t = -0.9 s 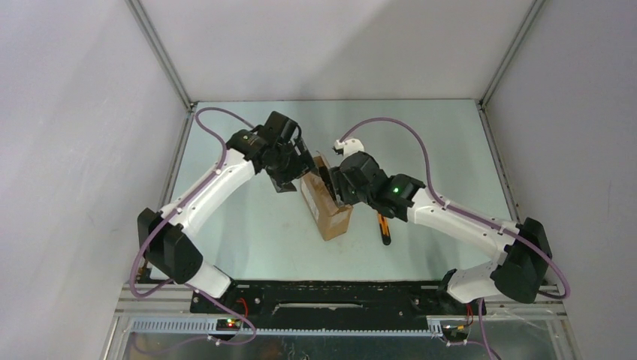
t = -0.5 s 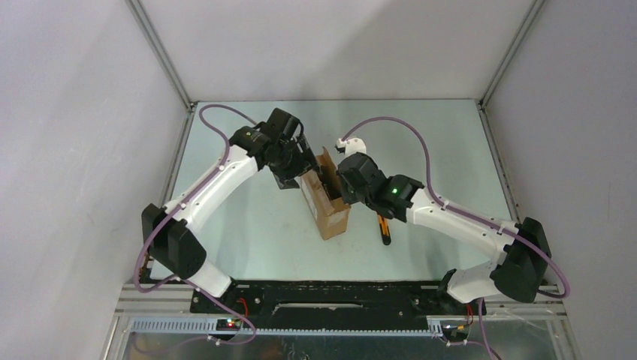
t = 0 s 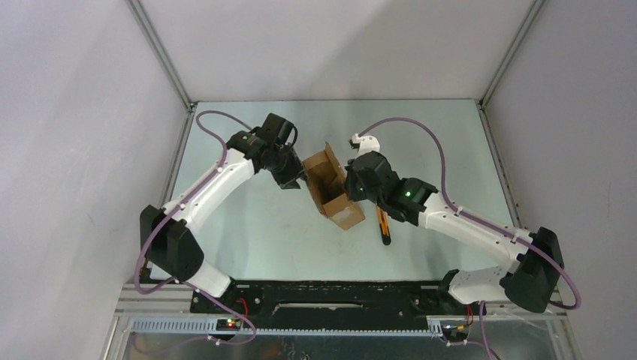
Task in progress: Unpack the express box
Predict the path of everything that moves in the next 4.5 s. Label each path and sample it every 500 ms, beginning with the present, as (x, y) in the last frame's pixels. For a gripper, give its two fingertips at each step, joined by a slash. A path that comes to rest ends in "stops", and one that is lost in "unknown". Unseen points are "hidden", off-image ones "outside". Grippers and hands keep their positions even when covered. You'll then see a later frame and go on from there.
brown cardboard express box: (332, 189) (322, 194) (313, 199) (311, 197) (304, 182) (289, 149) (283, 130) (285, 148) (286, 185) (286, 208)
robot's left gripper: (300, 185)/(307, 181) (299, 178)/(299, 178) (297, 177)/(297, 177) (298, 177)/(298, 177) (274, 153)/(299, 135) (243, 206)/(256, 183) (249, 162)/(263, 138) (253, 155)/(270, 134) (220, 198)/(241, 175) (226, 187)/(251, 169)
robot's right gripper: (346, 183)/(346, 183) (338, 185)/(352, 184) (304, 192)/(324, 179) (303, 207)/(312, 199) (321, 183)/(321, 183) (318, 138)/(318, 138) (311, 140)/(311, 141) (315, 144)/(315, 144) (319, 173)/(319, 173) (306, 189)/(319, 202)

